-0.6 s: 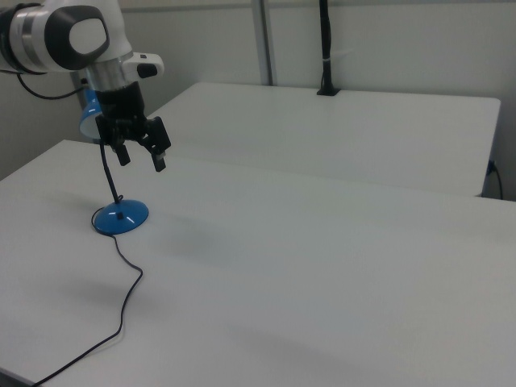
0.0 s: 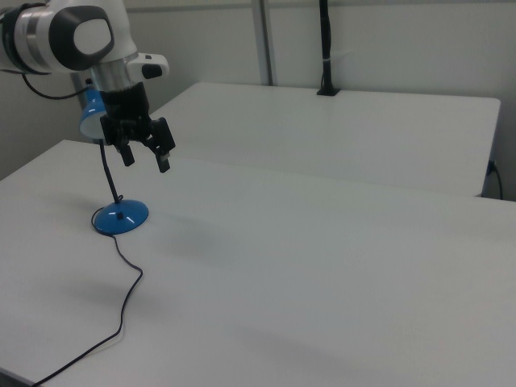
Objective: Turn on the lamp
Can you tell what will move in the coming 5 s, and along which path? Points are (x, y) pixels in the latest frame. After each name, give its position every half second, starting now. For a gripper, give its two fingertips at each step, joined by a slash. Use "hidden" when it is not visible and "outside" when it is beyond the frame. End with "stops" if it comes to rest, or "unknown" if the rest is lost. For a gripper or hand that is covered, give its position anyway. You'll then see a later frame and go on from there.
gripper: (165, 170)/(133, 165) (162, 174)/(136, 169) (151, 175)/(150, 175) (150, 191)/(150, 191) (129, 205)/(129, 205) (124, 212)/(123, 212) stops

